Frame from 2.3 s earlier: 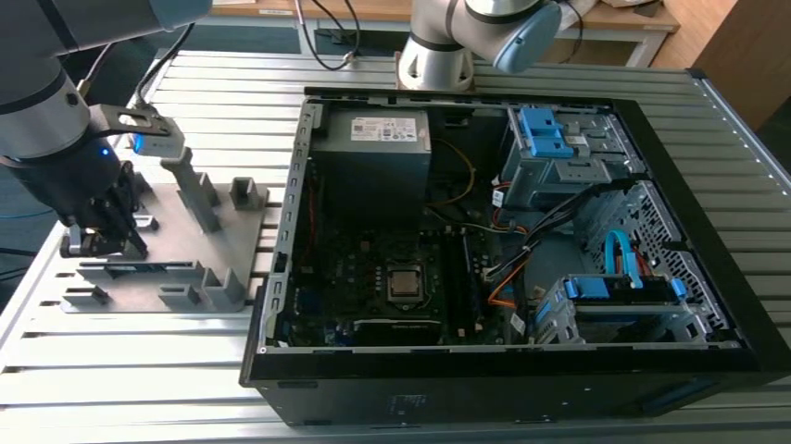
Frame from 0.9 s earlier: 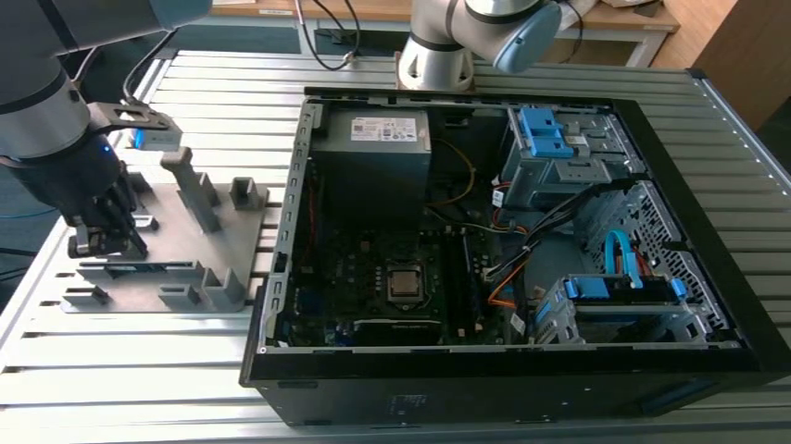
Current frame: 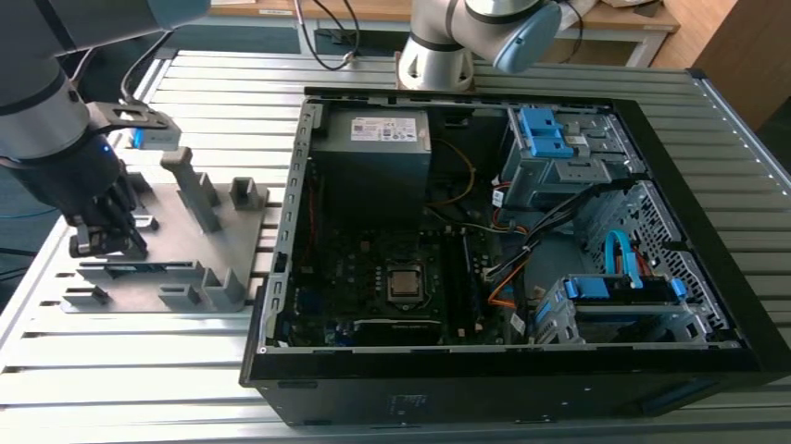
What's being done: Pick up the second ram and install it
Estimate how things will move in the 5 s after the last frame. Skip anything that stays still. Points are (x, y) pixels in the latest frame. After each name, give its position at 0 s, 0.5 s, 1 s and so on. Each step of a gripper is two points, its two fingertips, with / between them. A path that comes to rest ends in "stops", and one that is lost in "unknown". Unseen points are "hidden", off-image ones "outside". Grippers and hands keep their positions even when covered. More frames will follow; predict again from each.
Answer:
gripper: (134, 250)/(134, 250) (135, 250)/(135, 250) (136, 248)/(136, 249) (136, 249)/(136, 249) (137, 248)/(136, 250) (138, 244)/(134, 254) (133, 248)/(129, 258) (134, 253)/(130, 262) (136, 258)/(132, 268) (140, 262)/(136, 272) (141, 263)/(137, 272)

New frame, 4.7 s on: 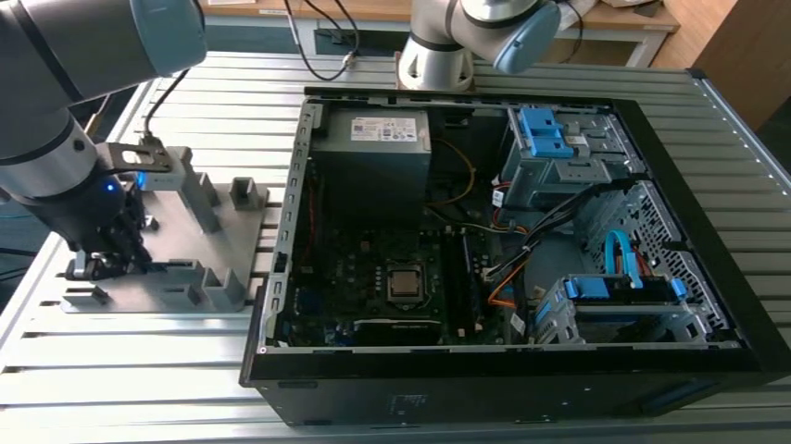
green RAM stick: (138, 269) (138, 269) (138, 269) (138, 269) (138, 269) (137, 267) (134, 263) (131, 258) (128, 255) (124, 251) (120, 247)
gripper: (141, 263)/(137, 272) (141, 263)/(137, 272) (140, 266)/(139, 269) (140, 266)/(139, 268) (140, 266)/(139, 268) (139, 265)/(138, 268) (136, 260)/(134, 263) (132, 256)/(131, 258) (129, 252)/(128, 255) (126, 249)/(125, 251) (123, 245)/(121, 248)

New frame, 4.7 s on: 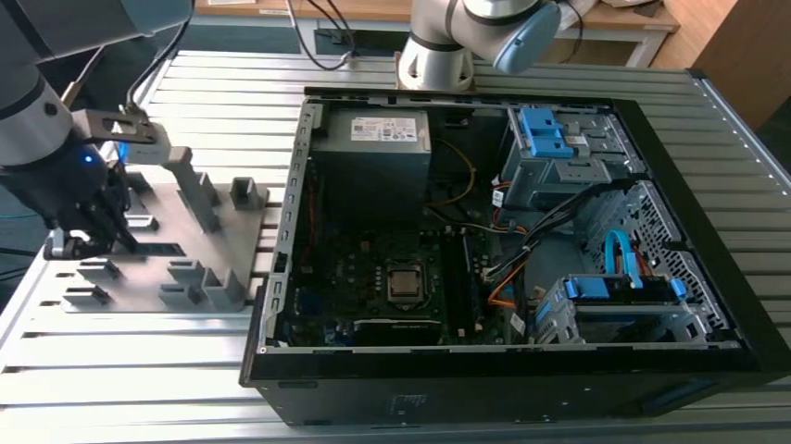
green RAM stick: (122, 249) (119, 246) (115, 243) (111, 239) (108, 235) (104, 230) (100, 226) (96, 221) (92, 216) (87, 211) (82, 206)
gripper: (124, 247)/(123, 250) (121, 243)/(120, 246) (118, 240)/(117, 243) (116, 236)/(114, 239) (113, 233)/(111, 236) (109, 228)/(108, 231) (105, 223)/(103, 226) (101, 218)/(99, 221) (96, 213)/(94, 215) (91, 207)/(90, 210) (87, 202)/(85, 205)

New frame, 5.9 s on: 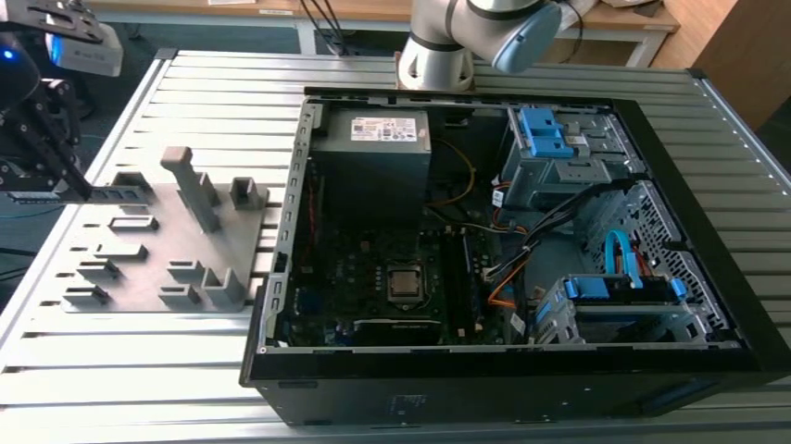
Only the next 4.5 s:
green RAM stick: (72, 195) (66, 188) (60, 180) (51, 170) (45, 163) (41, 159) (45, 159) (57, 159) (73, 159) (83, 159)
gripper: (78, 191)/(76, 194) (72, 184)/(70, 187) (65, 176)/(63, 179) (55, 164)/(53, 167) (48, 155)/(46, 159) (48, 155)/(46, 158) (52, 155)/(50, 159) (69, 155)/(67, 159) (84, 155)/(83, 159) (98, 156)/(96, 159)

